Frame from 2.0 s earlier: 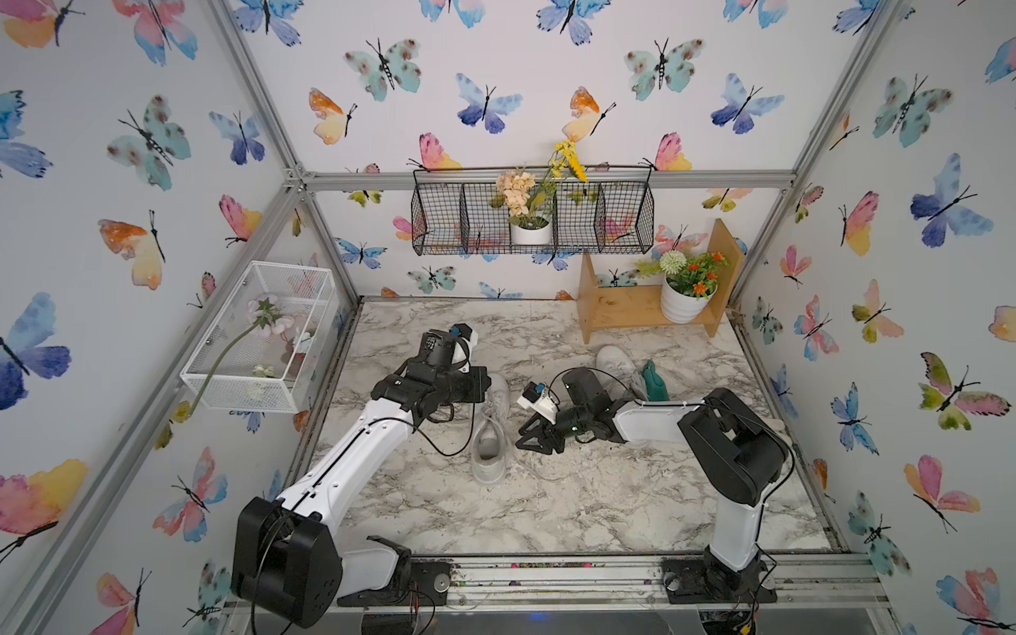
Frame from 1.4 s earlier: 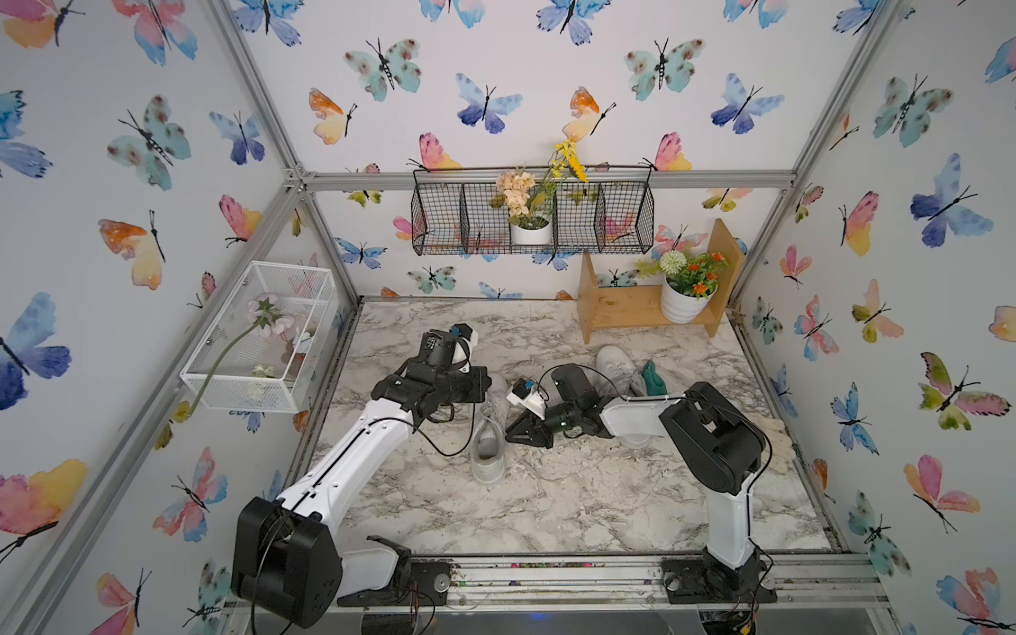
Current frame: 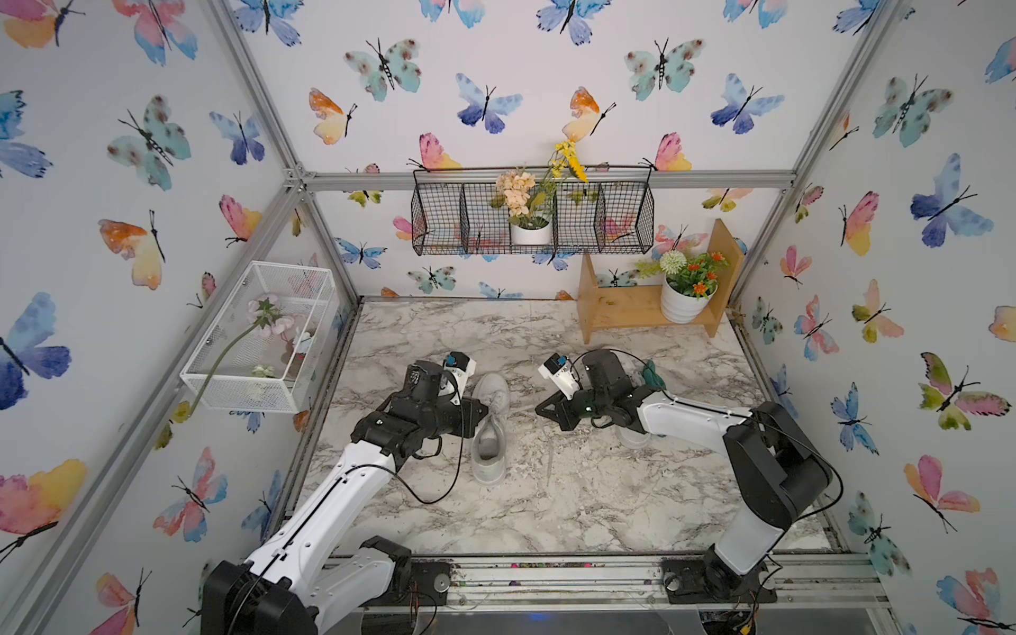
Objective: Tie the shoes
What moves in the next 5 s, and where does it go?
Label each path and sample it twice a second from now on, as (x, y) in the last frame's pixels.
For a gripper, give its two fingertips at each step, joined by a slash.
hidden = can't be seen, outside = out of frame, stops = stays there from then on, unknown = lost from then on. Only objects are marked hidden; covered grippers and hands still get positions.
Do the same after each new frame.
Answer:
left gripper: (489, 408)/(489, 411) (502, 419)/(502, 422) (506, 418)/(506, 421) (506, 406)/(506, 409) (510, 418)/(510, 421) (514, 436)/(514, 439) (509, 430)/(509, 433) (499, 417)/(499, 420) (490, 406)/(490, 410) stops
right gripper: (535, 408)/(535, 411) (518, 401)/(518, 405) (511, 413)/(511, 416) (512, 420)/(512, 423) (512, 418)/(512, 421) (510, 415)/(510, 418) (510, 414)/(510, 417) (510, 413)/(510, 416) (510, 413)/(510, 416) stops

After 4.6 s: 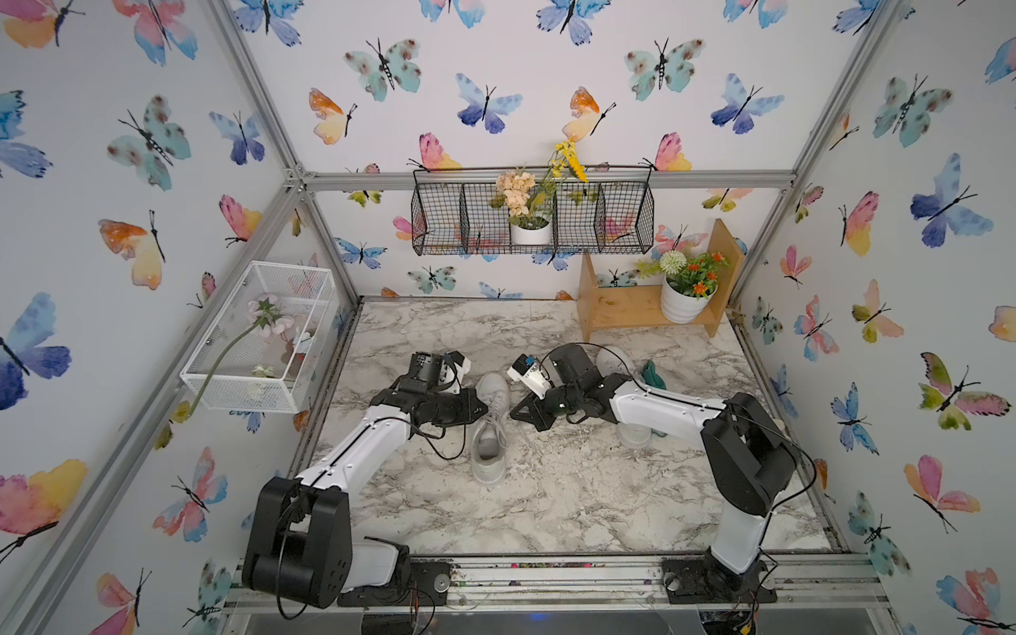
right gripper: (510, 413)/(510, 416) (502, 406)/(502, 410) (491, 412)/(491, 415) stops

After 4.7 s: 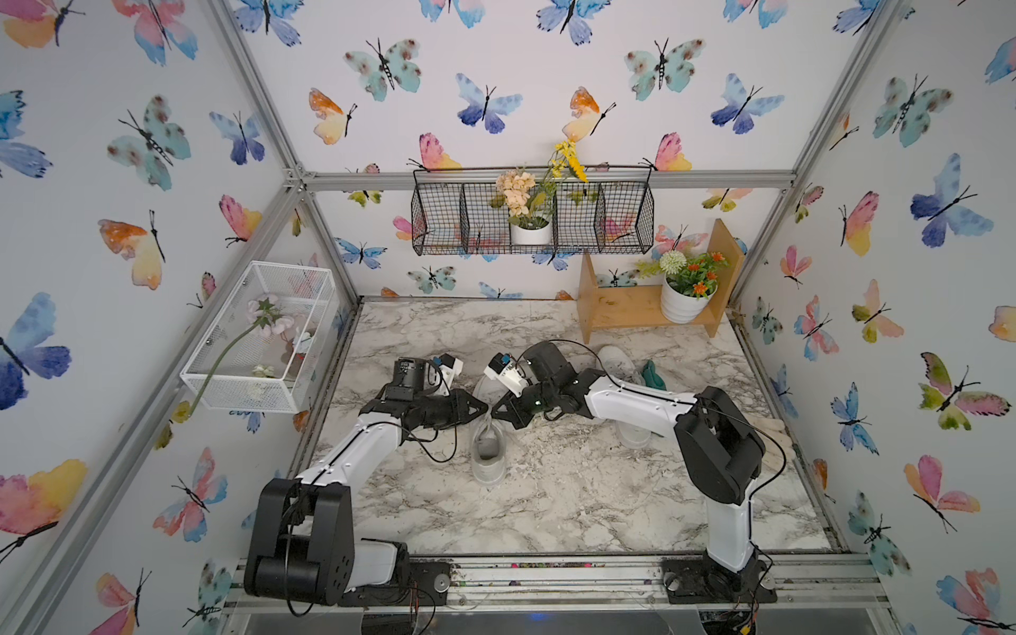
left gripper: (489, 406)/(489, 410) (492, 405)/(490, 411) (492, 405)/(491, 411) (495, 401)/(493, 406) (495, 397)/(494, 402) (497, 394)/(495, 398) (487, 394)/(487, 397) (479, 398)/(479, 401) (471, 402)/(471, 405) (474, 406)/(467, 418) (481, 408)/(472, 423)
right gripper: (491, 413)/(491, 416) (492, 413)/(492, 416) (493, 413)/(493, 416) (500, 408)/(500, 412) (496, 425)/(496, 430) (497, 429)/(497, 433) (511, 413)/(511, 418) (517, 417)/(517, 421) (523, 422)/(523, 425) stops

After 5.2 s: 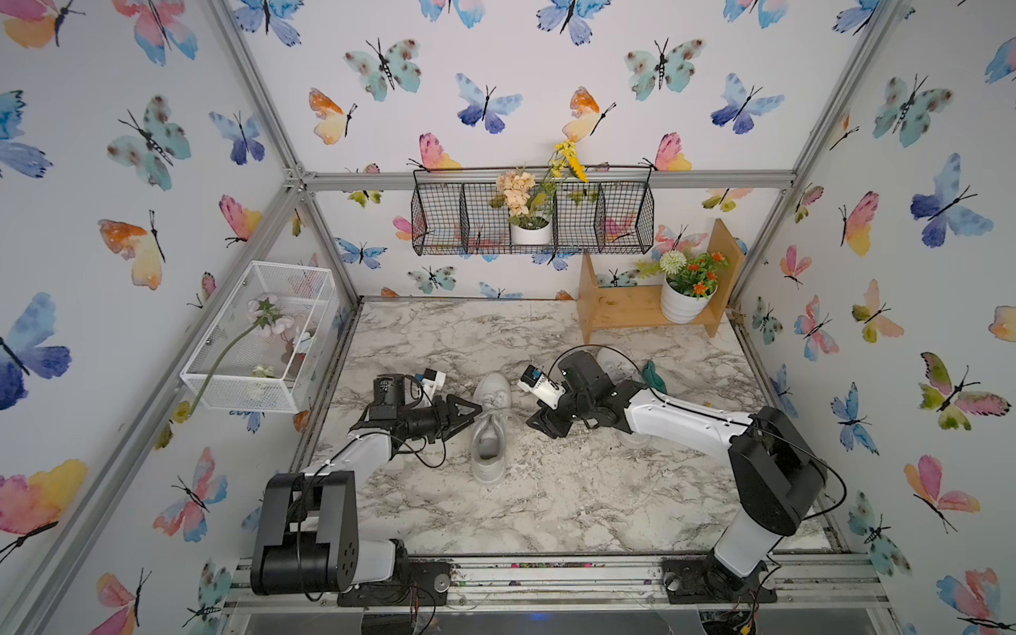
left gripper: (483, 408)/(475, 421) (485, 405)/(475, 421) (485, 403)/(475, 417) (485, 400)/(476, 412) (484, 397)/(476, 406) (482, 397)/(479, 402) (474, 397)/(474, 400) (469, 399)/(469, 402) stops

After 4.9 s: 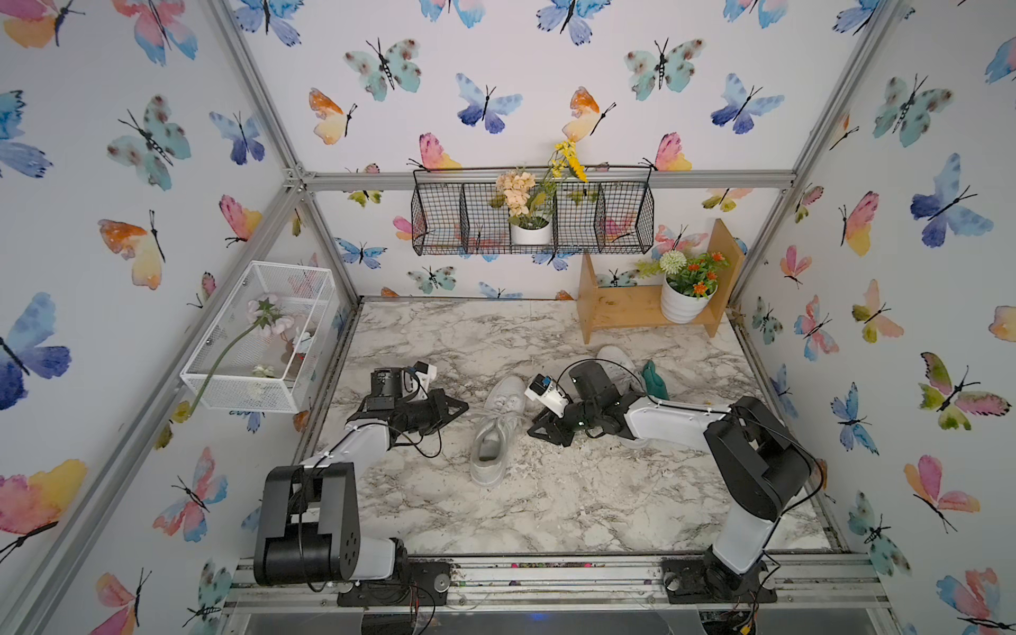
right gripper: (532, 421)/(527, 432) (524, 416)/(519, 429) (526, 418)/(522, 428) (527, 420)/(525, 427) (527, 425)/(525, 430) (539, 414)/(534, 429) (526, 407)/(520, 417) (515, 409)/(511, 418) (511, 406)/(508, 413) (510, 406)/(508, 411) (519, 411)/(517, 416)

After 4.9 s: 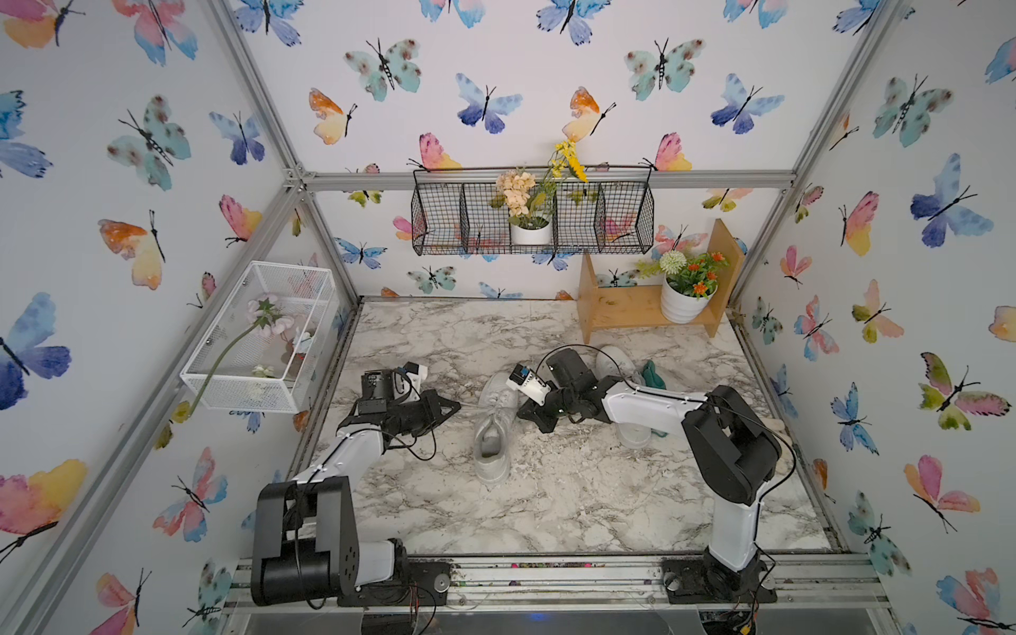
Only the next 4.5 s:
left gripper: (462, 403)/(462, 406) (457, 405)/(457, 408) (456, 406)/(456, 410) (457, 398)/(456, 403) (435, 370)/(432, 398) (389, 389)/(408, 415) (381, 398)/(402, 422) (402, 398)/(417, 429) (429, 391)/(435, 425) (429, 386)/(435, 422)
right gripper: (518, 411)/(516, 416) (522, 411)/(522, 414) (532, 408)/(532, 411) (533, 408)/(532, 413) (630, 333)/(640, 368) (685, 385)/(675, 411) (679, 391)/(671, 421) (673, 381)/(667, 413) stops

